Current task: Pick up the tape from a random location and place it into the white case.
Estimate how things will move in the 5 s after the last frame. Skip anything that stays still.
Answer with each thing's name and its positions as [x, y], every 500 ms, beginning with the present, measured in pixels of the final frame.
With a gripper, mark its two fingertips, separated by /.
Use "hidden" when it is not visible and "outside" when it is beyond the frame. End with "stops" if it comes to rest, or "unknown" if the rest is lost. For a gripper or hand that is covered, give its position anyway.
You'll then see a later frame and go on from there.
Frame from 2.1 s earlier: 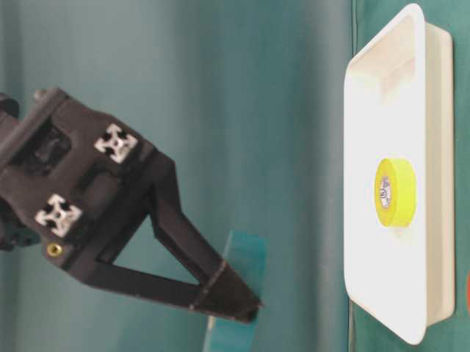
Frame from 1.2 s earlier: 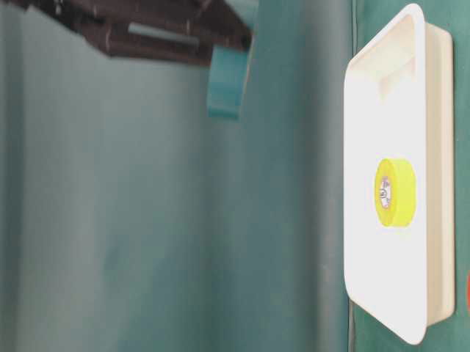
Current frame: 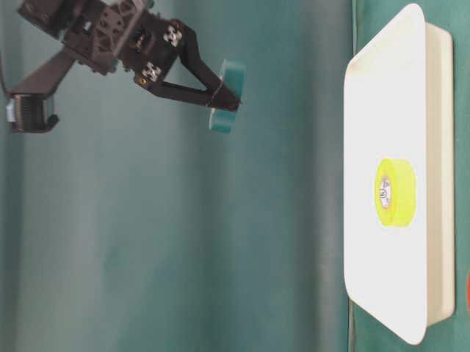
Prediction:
teal tape roll: [228, 96] [227, 96] [225, 98] [225, 98] [225, 98] [267, 103] [318, 109] [367, 113] [396, 109] [400, 109] [400, 109]
right gripper: [239, 106]/[234, 107] [238, 108]/[233, 108] [236, 109]/[232, 109] [236, 109]/[232, 109] [236, 109]/[232, 109] [280, 113]/[275, 114] [334, 118]/[328, 119] [385, 121]/[378, 122] [415, 119]/[408, 120] [398, 128]/[389, 128] [314, 137]/[308, 137]

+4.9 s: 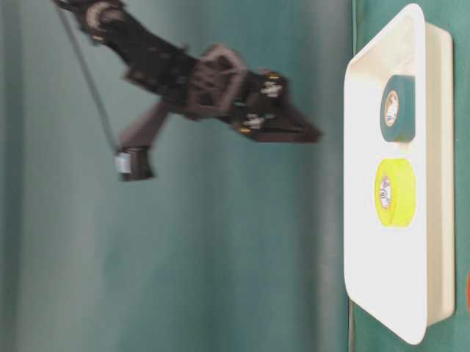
right gripper: [320, 136]/[314, 136] [291, 139]/[286, 140] [311, 165]/[307, 167] [297, 144]/[266, 146] [229, 39]/[211, 56] outside outside outside outside outside outside

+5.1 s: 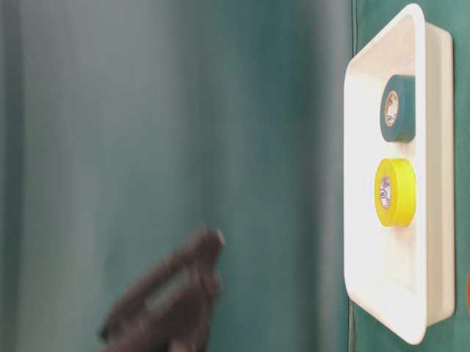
left gripper: [217, 235]/[216, 280] [236, 134]/[223, 133] [339, 138]/[310, 131] [372, 169]/[336, 157] [372, 169]/[336, 157] [406, 159]/[362, 151] [449, 155]/[412, 151] [465, 163]/[457, 159] [469, 169]/[469, 166] [469, 172]/[469, 170] [469, 172]/[463, 170]

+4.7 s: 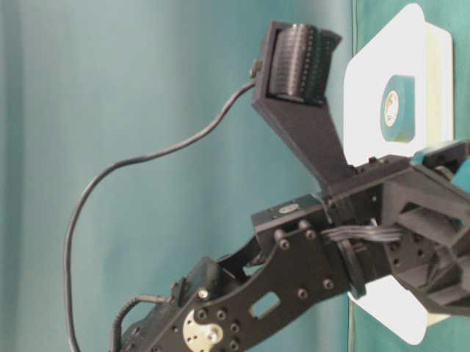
white tape roll: hidden [438, 169] [353, 173] [209, 178] [149, 180] [149, 182] [156, 221] [163, 317] [174, 345] [191, 318] [194, 309]
left gripper: [469, 172]/[469, 170] [469, 171]/[457, 170] [378, 173]/[362, 174] [221, 178]/[210, 182] [156, 179]/[147, 185] [156, 181]/[147, 186] [162, 226]/[153, 229] [170, 336]/[158, 324] [180, 345]/[171, 345] [198, 315]/[190, 317] [200, 302]/[193, 304]

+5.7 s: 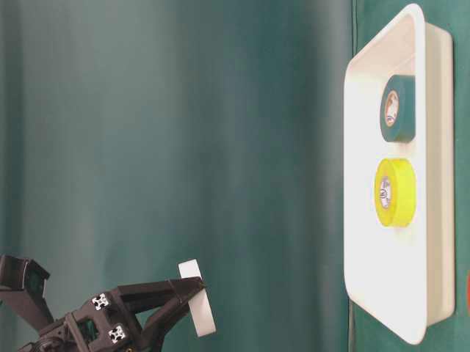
white tape roll: [197, 298] [197, 298] [197, 298] [207, 294] [255, 281] [308, 272] [362, 263] [376, 262] [391, 260] stops
left gripper: [203, 284]/[198, 286] [203, 284]/[198, 286] [203, 284]/[198, 286] [213, 280]/[207, 282] [263, 265]/[256, 267] [321, 256]/[314, 258] [380, 248]/[372, 249] [383, 244]/[374, 245] [387, 240]/[376, 241] [355, 248]/[344, 249] [318, 249]/[311, 247]

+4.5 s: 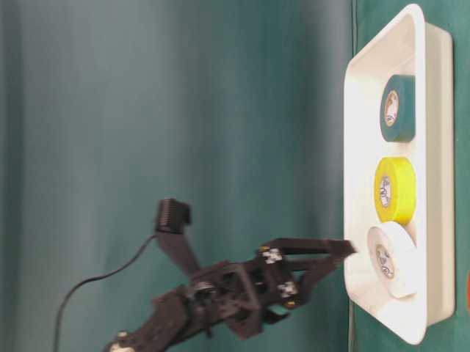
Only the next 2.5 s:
left gripper: [354, 248]/[342, 249] [317, 249]/[310, 247] [327, 251]/[305, 242] [252, 282]/[239, 268] [156, 333]/[148, 328] outside

